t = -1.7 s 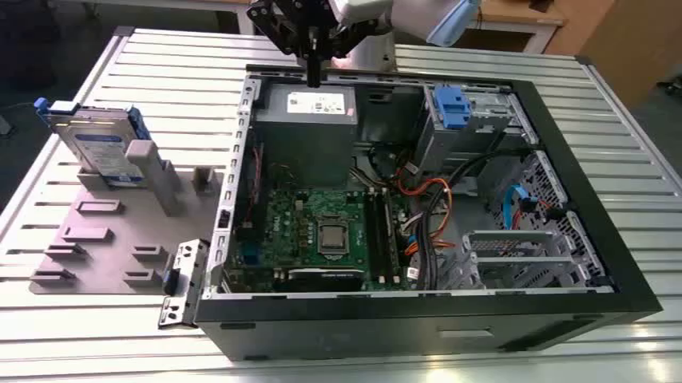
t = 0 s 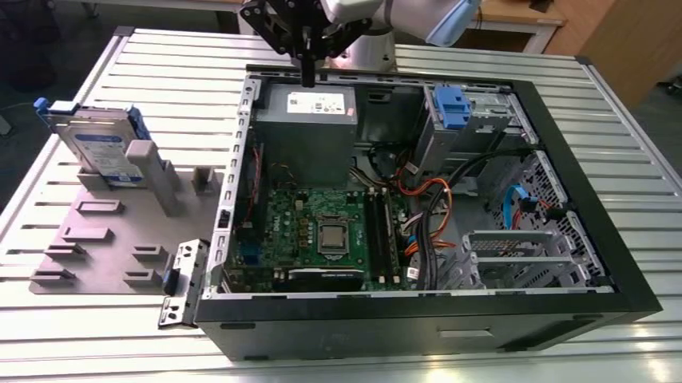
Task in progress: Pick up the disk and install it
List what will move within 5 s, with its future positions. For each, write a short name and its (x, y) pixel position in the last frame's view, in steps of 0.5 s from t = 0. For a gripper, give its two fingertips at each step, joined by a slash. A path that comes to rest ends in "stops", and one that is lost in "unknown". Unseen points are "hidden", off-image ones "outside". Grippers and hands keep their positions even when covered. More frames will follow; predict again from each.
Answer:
gripper: (314, 86)/(313, 86) (308, 86)/(308, 86) (302, 86)/(302, 86) (294, 86)/(294, 86) (286, 85)/(285, 85) (277, 85)/(276, 85) (268, 85)/(268, 85) (261, 85)/(260, 85) (253, 85)/(253, 84) (246, 84)/(246, 84) (239, 84)/(238, 84)

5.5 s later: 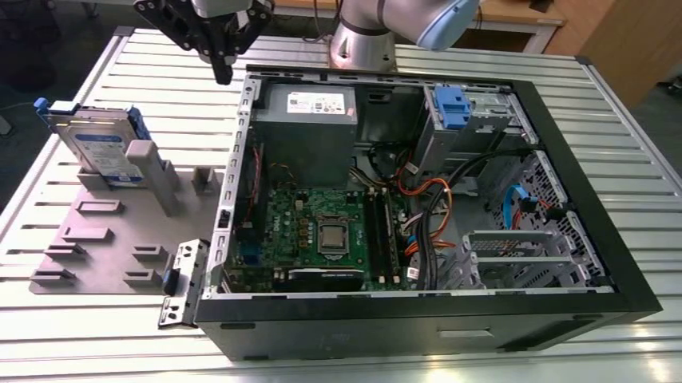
gripper: (232, 84)/(231, 84) (229, 84)/(228, 84) (228, 84)/(227, 84) (224, 84)/(224, 84) (218, 83)/(218, 83) (211, 83)/(211, 83) (204, 83)/(204, 83) (197, 83)/(197, 83) (190, 83)/(189, 83) (182, 83)/(181, 83) (176, 83)/(176, 83)

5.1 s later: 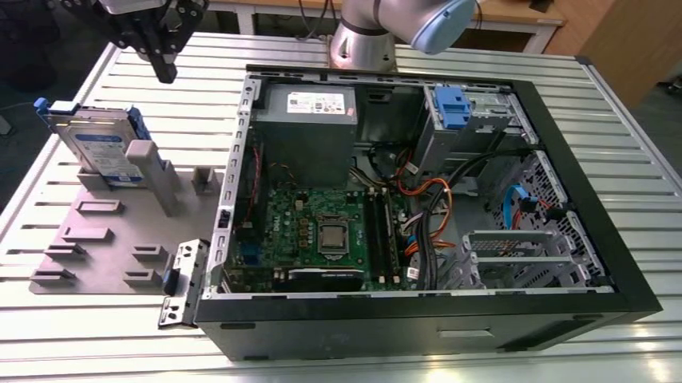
gripper: (176, 83)/(175, 83) (175, 83)/(175, 83) (175, 83)/(174, 83) (171, 83)/(171, 83) (166, 83)/(166, 83) (162, 83)/(162, 83) (157, 83)/(157, 82) (153, 82)/(152, 82) (149, 82)/(148, 82) (147, 82)/(146, 82) (143, 83)/(143, 83)

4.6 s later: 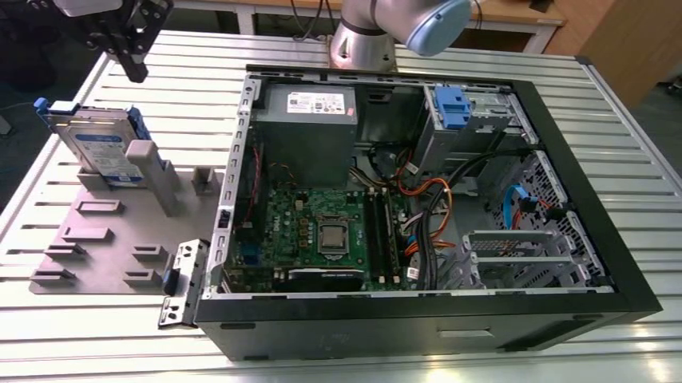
gripper: (146, 82)/(146, 82) (142, 83)/(142, 83) (137, 86)/(137, 86) (133, 89)/(133, 89) (130, 92)/(129, 92) (128, 95)/(127, 95) (125, 97)/(125, 97) (122, 99)/(122, 99) (117, 101)/(116, 101) (111, 102)/(111, 102) (109, 104)/(108, 104)

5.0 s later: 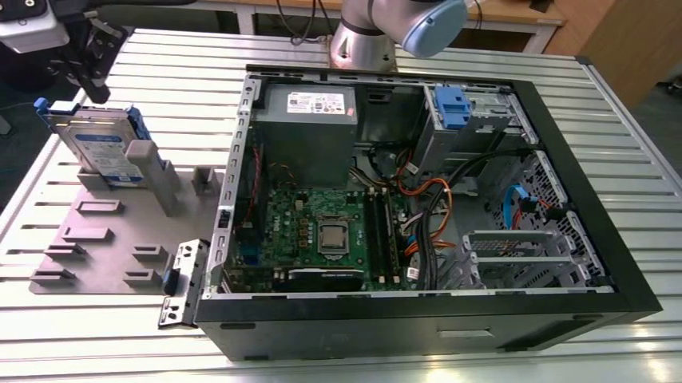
gripper: (109, 104)/(108, 104) (107, 106)/(107, 105) (105, 106)/(105, 106) (105, 106)/(105, 106) (105, 106)/(104, 106) (102, 107)/(101, 107) (99, 107)/(98, 107) (98, 108)/(97, 108) (97, 109)/(96, 109) stops

